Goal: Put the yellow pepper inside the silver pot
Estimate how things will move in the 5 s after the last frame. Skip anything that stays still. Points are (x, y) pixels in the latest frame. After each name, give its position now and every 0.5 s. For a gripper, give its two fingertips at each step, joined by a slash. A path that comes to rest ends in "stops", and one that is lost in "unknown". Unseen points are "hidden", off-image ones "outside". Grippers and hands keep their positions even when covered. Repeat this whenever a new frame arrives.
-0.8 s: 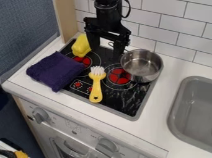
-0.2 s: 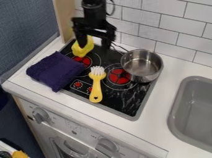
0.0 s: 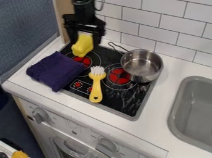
yellow pepper: (82, 46) (83, 45) (83, 45) (88, 44) (112, 50) (135, 56) (141, 61) (142, 64) stops
black robot gripper: (74, 44)/(96, 47) (68, 43)/(88, 48) (72, 48)/(90, 53) (78, 50)/(95, 55) (101, 55)/(118, 61) (123, 60)/(141, 67) (127, 62)/(146, 70) (118, 46)/(140, 54) (114, 41)/(136, 49) stops

